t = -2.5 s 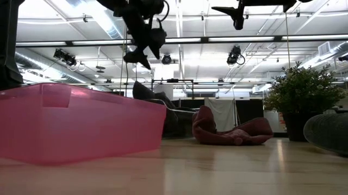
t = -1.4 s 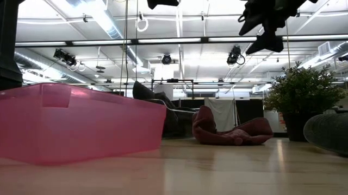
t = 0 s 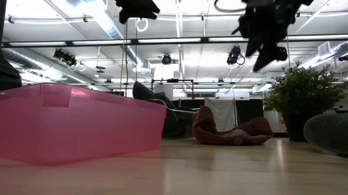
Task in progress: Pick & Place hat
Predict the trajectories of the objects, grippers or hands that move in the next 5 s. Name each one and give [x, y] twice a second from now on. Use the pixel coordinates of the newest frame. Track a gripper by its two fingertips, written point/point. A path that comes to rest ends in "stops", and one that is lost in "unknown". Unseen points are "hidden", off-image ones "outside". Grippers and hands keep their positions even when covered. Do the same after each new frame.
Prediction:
maroon baseball cap: [233, 130] [233, 130] [231, 129] [231, 121] [233, 114] hidden hidden hidden hidden hidden hidden
robot's left gripper: [156, 16]/[159, 11] [154, 13]/[155, 8] [154, 13]/[155, 8] [154, 13]/[155, 8] [154, 12]/[156, 8] [157, 5]/[159, 1] outside outside outside outside outside
robot's right gripper: [247, 59]/[255, 72] [252, 109]/[266, 112] [251, 130]/[265, 129] [259, 133]/[261, 133] [245, 49]/[246, 50] outside outside outside outside outside outside

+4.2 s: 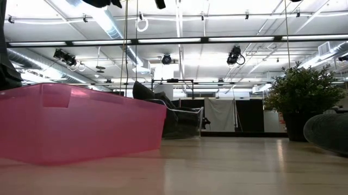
maroon baseball cap: hidden hidden hidden hidden hidden [147, 16] [101, 50] [67, 45] [57, 53] [52, 65] [55, 79]
robot's left gripper: outside outside outside outside outside outside [91, 21]/[92, 20] [79, 4]/[80, 4] outside [74, 16]/[75, 16] [80, 42]/[81, 41]
robot's right gripper: outside outside outside outside outside outside outside outside/[224, 0] stops

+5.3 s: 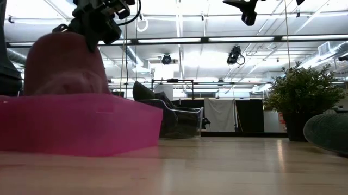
maroon baseball cap: [64, 87] [43, 98] [62, 106] [64, 106] [64, 107] stops
dark gray baseball cap: [333, 133] [333, 133] [333, 133] [333, 133] [333, 133] [333, 133] [333, 133] [333, 133] [333, 133] [335, 134] [340, 136]
pink plastic bin: [76, 125] [75, 125] [82, 125] stops
robot's left gripper: [91, 52]/[91, 52] [74, 77]/[75, 77] [97, 84]/[98, 84] [83, 79]/[95, 71] [91, 55]/[102, 43] [127, 11]/[129, 4] [141, 24]/[143, 18] [150, 24]/[151, 17] [147, 13]/[148, 6] stops
robot's right gripper: outside/[224, 2] outside/[224, 2] outside/[224, 2] outside/[224, 3] outside/[226, 9] [253, 19]/[259, 42] [286, 36]/[285, 55] [324, 77]/[304, 92] [332, 108]/[306, 119] [337, 113]/[319, 121] [343, 109]/[343, 109]

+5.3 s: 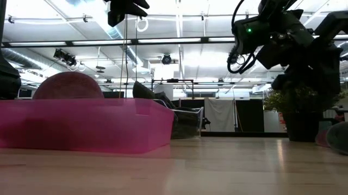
dark gray baseball cap: [343, 137] [343, 137] [343, 138] [310, 109] [272, 74] [223, 51] [174, 31] [161, 27] [177, 62] [192, 97] [197, 109]
robot's left gripper: [147, 15]/[148, 8] [146, 14]/[148, 7] [146, 14]/[148, 7] [146, 14]/[148, 7] [149, 8]/[151, 0] outside outside outside outside outside [158, 23]/[154, 13]
robot's right gripper: [339, 91]/[333, 95] outside/[323, 111] outside outside [286, 19]/[286, 20] [249, 0]/[249, 1] outside outside outside outside/[207, 3] outside/[209, 5]

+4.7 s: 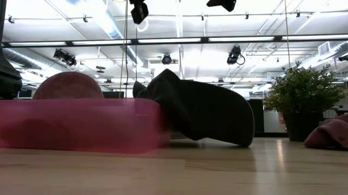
dark gray baseball cap: [197, 109] [197, 109] [197, 109] [196, 109] [188, 82] [173, 31] [169, 22] [168, 20] [173, 13] [178, 6] [176, 7]
robot's left gripper: outside [159, 39]/[150, 27] [156, 79]/[143, 72] [164, 89]/[147, 87] [160, 67]/[159, 67] outside outside outside outside outside outside
robot's right gripper: outside/[209, 5] outside/[208, 4] outside/[210, 6] outside/[207, 5] outside/[207, 10] outside/[207, 10] outside/[192, 12] [188, 9]/[188, 10] outside outside outside

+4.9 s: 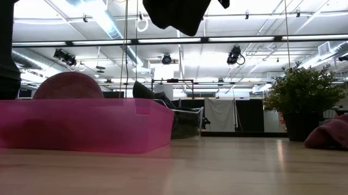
dark gray baseball cap: [176, 7] hidden hidden hidden hidden hidden [190, 2] [186, 6] [178, 15] [175, 52] [172, 88]
robot's left gripper: outside outside outside outside outside outside outside outside outside [168, 24]/[167, 24] [158, 67]/[157, 68]

